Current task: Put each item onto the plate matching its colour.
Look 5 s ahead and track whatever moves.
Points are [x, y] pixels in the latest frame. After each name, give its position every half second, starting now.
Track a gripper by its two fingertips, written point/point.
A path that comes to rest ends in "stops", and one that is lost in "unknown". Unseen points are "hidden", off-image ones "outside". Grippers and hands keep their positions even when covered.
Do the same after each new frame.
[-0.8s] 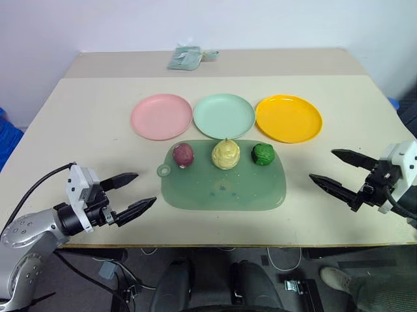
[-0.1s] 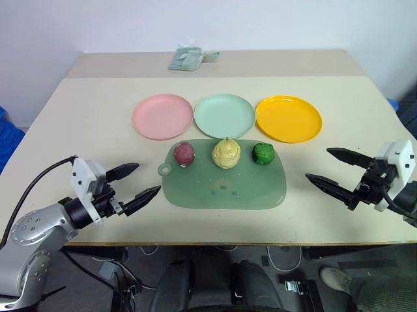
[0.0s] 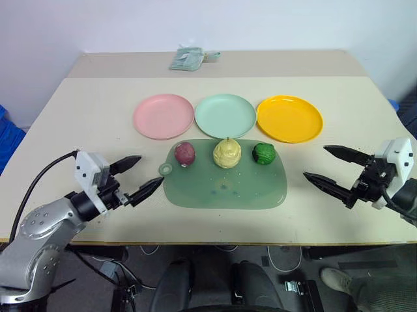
dark red round fruit: [184, 153] [186, 153] [187, 153] [176, 128] [169, 115] [172, 113] [168, 112] stops
yellow pear: [227, 153] [227, 153] [229, 152] [229, 152] [229, 152] [226, 151] [224, 150] [222, 150] [220, 151] [240, 110] [257, 89]
left gripper: [142, 157]/[164, 177] [168, 143]/[193, 153] [179, 145]/[198, 151] [168, 123]/[186, 128] [163, 110]/[180, 113] [156, 114]/[177, 119] [146, 150]/[157, 177] [146, 163]/[154, 197] [147, 167]/[155, 202] [147, 163]/[158, 198] [149, 161]/[160, 195]
right gripper: [323, 147]/[303, 173] [278, 140]/[270, 176] [274, 131]/[266, 166] [274, 130]/[265, 164] [273, 124]/[261, 157] [266, 115]/[253, 148] [244, 122]/[233, 150] [230, 131]/[223, 156] [221, 135]/[214, 157] [242, 93]/[229, 112] [265, 76]/[248, 93]

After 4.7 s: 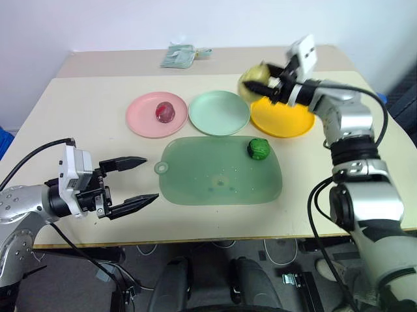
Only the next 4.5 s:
yellow pear: [254, 83] [259, 93] [263, 103] [267, 111] stops
small green cabbage: [259, 149] [258, 149] [257, 148] [257, 148] [257, 148] [253, 144] [228, 107] [224, 112] [222, 120] [221, 123]
left gripper: [147, 160]/[159, 194] [149, 162]/[161, 196] [151, 163]/[164, 197] [154, 164]/[167, 198] [155, 166]/[169, 198] [143, 150]/[165, 172] [146, 144]/[173, 159] [141, 142]/[171, 155] [140, 139]/[171, 153] [140, 137]/[171, 151]
right gripper: [259, 64]/[242, 83] [269, 83]/[251, 100] [278, 102]/[261, 117] [281, 119]/[263, 132] [260, 139]/[245, 154] [255, 136]/[242, 145] [232, 102]/[218, 111] [242, 100]/[226, 113] [257, 99]/[238, 116] [272, 107]/[251, 127]

